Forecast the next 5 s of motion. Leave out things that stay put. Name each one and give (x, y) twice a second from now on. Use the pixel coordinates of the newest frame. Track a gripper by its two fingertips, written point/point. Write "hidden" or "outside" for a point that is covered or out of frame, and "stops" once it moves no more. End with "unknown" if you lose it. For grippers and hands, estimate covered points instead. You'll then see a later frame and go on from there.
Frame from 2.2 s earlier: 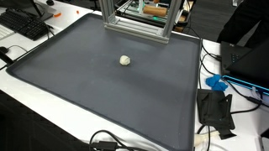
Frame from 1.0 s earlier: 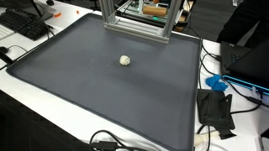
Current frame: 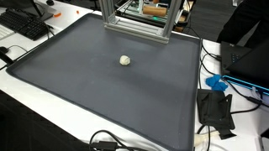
wooden roller with handle: (155, 9) (155, 9) (155, 7) (154, 1) (151, 1) (149, 2) (147, 9) (145, 15) (141, 27) (133, 43) (129, 50)
gripper: outside outside outside outside outside outside outside outside outside (127, 16)/(138, 18) (123, 26)/(133, 28)

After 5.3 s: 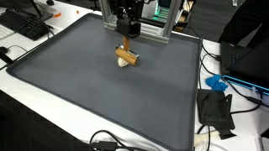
white dough: (123, 62) (122, 62) (122, 62) (122, 63) (122, 63) (120, 64) (118, 65) (118, 66) (119, 65) stops
wooden roller with handle: (127, 52) (126, 54) (126, 55) (126, 55) (126, 55) (122, 58) (117, 61) (113, 64) (116, 61) (118, 59) (120, 58)
gripper: (121, 28)/(131, 31) (120, 31)/(129, 35) (121, 32)/(129, 36) (122, 32)/(130, 36) (120, 33)/(129, 36) (117, 34)/(126, 38) (112, 37)/(120, 41) (110, 39)/(118, 43) (113, 37)/(122, 41) (114, 36)/(124, 39) (115, 35)/(124, 39)

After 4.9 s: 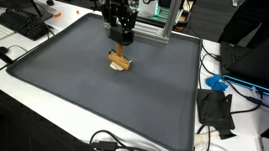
wooden roller with handle: (119, 58) (122, 56) (124, 55) (124, 54) (124, 54) (124, 55) (124, 58) (125, 63) (126, 63) (126, 58) (126, 54)
gripper: (115, 35)/(124, 39) (116, 34)/(126, 37) (118, 33)/(127, 36) (117, 33)/(127, 36) (117, 33)/(128, 34) (117, 36)/(129, 36) (117, 38)/(129, 37) (118, 42)/(130, 40) (119, 43)/(131, 41) (119, 38)/(131, 37) (119, 34)/(130, 32)

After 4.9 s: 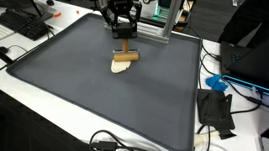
wooden roller with handle: (126, 54) (126, 53) (125, 55) (122, 59) (116, 62) (116, 62) (117, 61) (121, 58) (123, 57) stops
gripper: (119, 34)/(130, 33) (119, 34)/(130, 33) (118, 35)/(129, 36) (116, 37)/(126, 39) (112, 39)/(120, 43) (112, 38)/(118, 43) (113, 37)/(120, 42) (118, 35)/(125, 40) (119, 35)/(127, 40) (118, 35)/(128, 39) (118, 36)/(129, 38)

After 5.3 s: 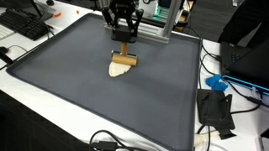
wooden roller with handle: (124, 57) (127, 57) (129, 59) (129, 59) (129, 61) (130, 63) (129, 62) (128, 59) (128, 57) (127, 59) (127, 60)
gripper: (118, 36)/(129, 38) (120, 37)/(132, 37) (122, 37)/(134, 37) (122, 38)/(134, 37) (122, 39)/(134, 38) (123, 41)/(135, 40) (123, 41)/(135, 40) (122, 37)/(133, 37) (121, 36)/(132, 36) (120, 38)/(132, 39) (119, 41)/(131, 42)

